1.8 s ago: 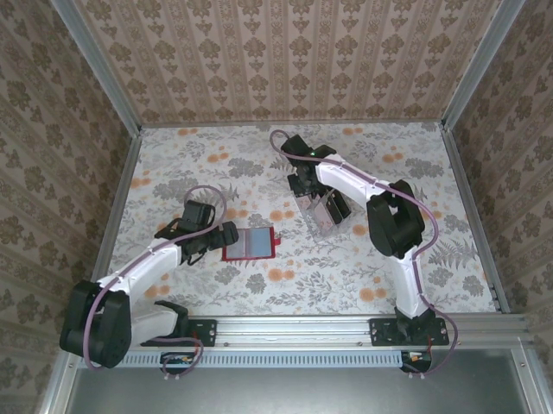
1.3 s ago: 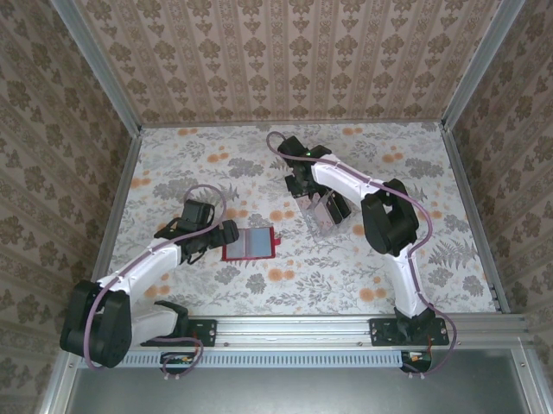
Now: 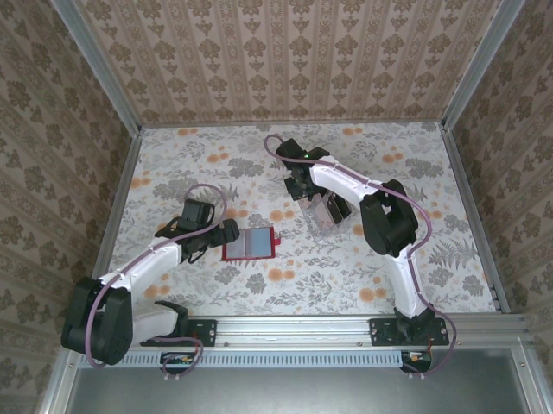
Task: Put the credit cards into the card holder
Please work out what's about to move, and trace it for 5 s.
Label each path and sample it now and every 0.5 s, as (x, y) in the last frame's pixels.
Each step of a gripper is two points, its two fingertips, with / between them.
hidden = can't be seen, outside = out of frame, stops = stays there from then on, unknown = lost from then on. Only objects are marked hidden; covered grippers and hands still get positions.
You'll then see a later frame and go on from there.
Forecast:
pale pink credit card: (305, 202) (305, 202) (305, 202) (305, 197) (295, 199) (259, 232) (258, 235) (262, 234) (266, 232) stops
robot's left gripper: (205, 238)/(232, 230) (205, 238)/(232, 230) (205, 239)/(232, 231) (205, 239)/(232, 230) (202, 239)/(230, 231) (197, 240)/(225, 231) (197, 243)/(225, 234) (201, 243)/(229, 236) (213, 241)/(241, 237) stops
robot's right gripper: (299, 193)/(308, 190) (298, 194)/(305, 192) (300, 194)/(303, 193) (302, 191)/(303, 191) (293, 178)/(294, 178) (256, 227)/(257, 227) (257, 234)/(258, 234) (270, 237)/(270, 237) (273, 233)/(274, 233) stops

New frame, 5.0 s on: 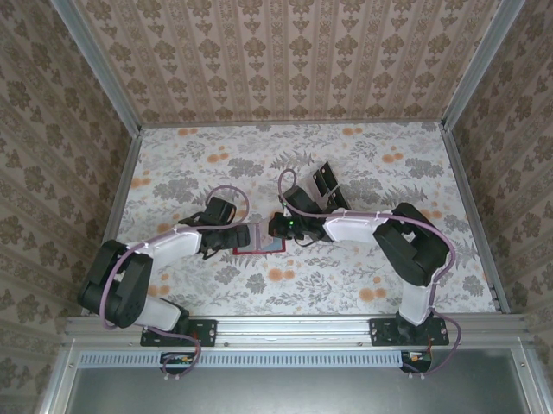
robot's right gripper: (270, 230)/(271, 230) (269, 227)/(269, 228) (268, 225)/(268, 225) (268, 226)/(268, 226) (269, 228)/(270, 228) (268, 228)/(268, 229) (267, 231)/(267, 232) (269, 236)/(269, 236) (267, 237)/(267, 237) (266, 238)/(267, 238) (261, 239)/(262, 239)

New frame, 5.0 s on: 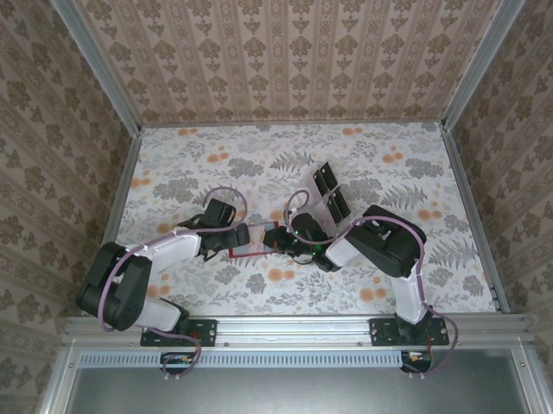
pale pink credit card: (257, 239) (256, 239) (255, 239) (255, 239) (252, 239) (249, 240) (248, 241) (247, 241) (247, 241) (242, 242) (239, 242)
robot's left gripper: (213, 241)/(241, 235) (210, 243)/(238, 237) (204, 250)/(232, 241) (204, 250)/(232, 241) (204, 250)/(232, 241) (204, 250)/(232, 241) (196, 252)/(224, 241) (193, 259)/(221, 248) stops
robot's right gripper: (262, 239)/(262, 239) (260, 239)/(261, 239) (260, 239)/(260, 240) (261, 239)/(261, 240) (258, 239)/(259, 239) (254, 240)/(254, 240) (252, 239)/(263, 241) (261, 232)/(264, 232) (257, 237)/(259, 236) (250, 239)/(252, 239) (243, 239)/(245, 239)

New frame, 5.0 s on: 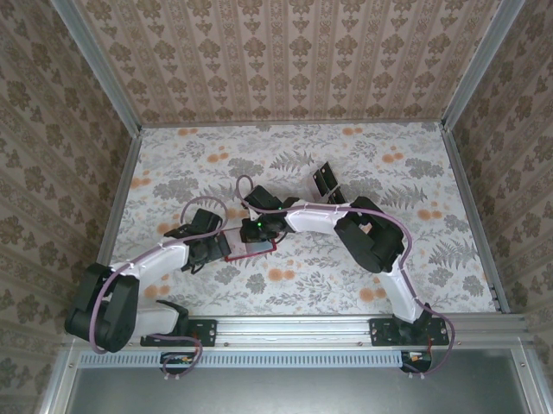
red card holder: (248, 241) (260, 242) (270, 243) stops
pale pink credit card: (239, 242) (250, 243) (259, 244) (260, 244) (258, 244) stops
robot's left gripper: (192, 259)/(220, 249) (193, 259)/(221, 248) (199, 253)/(227, 244) (211, 248)/(240, 242) (211, 249)/(240, 244) (211, 249)/(240, 244) (211, 249)/(240, 244) (211, 248)/(240, 243) (212, 239)/(242, 234) (220, 241)/(250, 237) (229, 242)/(258, 240)
robot's right gripper: (243, 239)/(245, 239) (249, 242)/(259, 241) (257, 240)/(269, 241) (264, 235)/(267, 235) (270, 242)/(271, 242) (266, 244)/(267, 244) (266, 244)/(266, 244) (262, 243)/(267, 243) (280, 239)/(292, 238) (282, 245)/(292, 244) (284, 237)/(293, 237)

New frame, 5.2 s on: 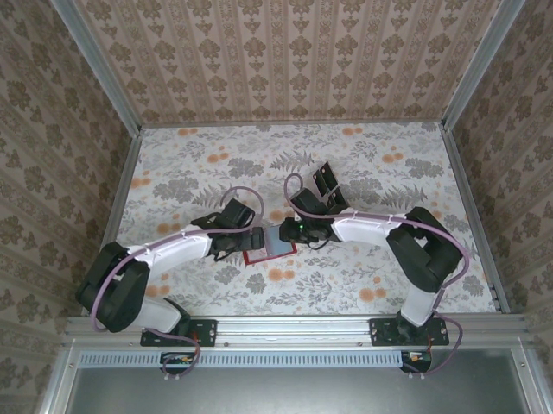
robot's left gripper: (227, 241)/(256, 239) (224, 242)/(254, 239) (224, 243)/(253, 240) (229, 248)/(258, 246) (235, 247)/(264, 246) (238, 248)/(266, 245) (237, 248)/(266, 245) (237, 248)/(265, 246) (237, 248)/(265, 245) (221, 250)/(250, 245) (204, 248)/(232, 238)
robot's right gripper: (282, 235)/(289, 236) (276, 231)/(279, 231) (270, 240)/(272, 240) (268, 240)/(271, 241) (268, 240)/(271, 241) (271, 235)/(275, 236) (270, 233)/(277, 236) (275, 229)/(284, 232) (275, 234)/(284, 237) (264, 240)/(275, 242) (246, 248)/(258, 249)

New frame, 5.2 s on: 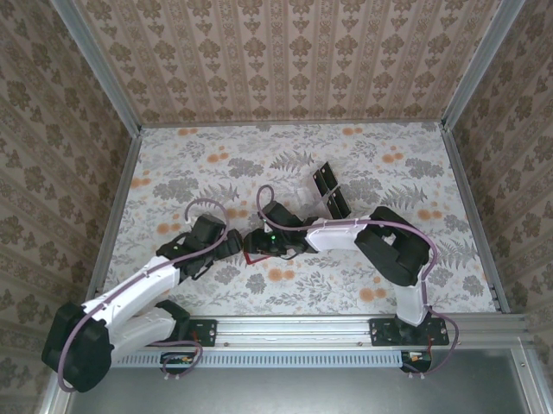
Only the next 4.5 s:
pale pink credit card: (323, 218) (323, 218) (323, 218) (323, 218) (323, 218) (323, 218) (323, 218) (323, 218) (321, 218) (308, 217)
robot's left gripper: (205, 249)/(234, 239) (213, 253)/(242, 245) (227, 253)/(257, 250) (227, 253)/(256, 250) (227, 253)/(256, 250) (227, 253)/(256, 250) (227, 253)/(256, 250) (227, 253)/(256, 250) (227, 253)/(256, 250) (220, 253)/(249, 249)
robot's right gripper: (246, 248)/(258, 249) (280, 203)/(292, 204) (322, 211)/(333, 209) (323, 210)/(331, 209) (320, 213)/(328, 211) (319, 214)/(328, 211) (320, 212)/(330, 209) (322, 214)/(328, 212) (321, 214)/(322, 213) (311, 200)/(312, 200)

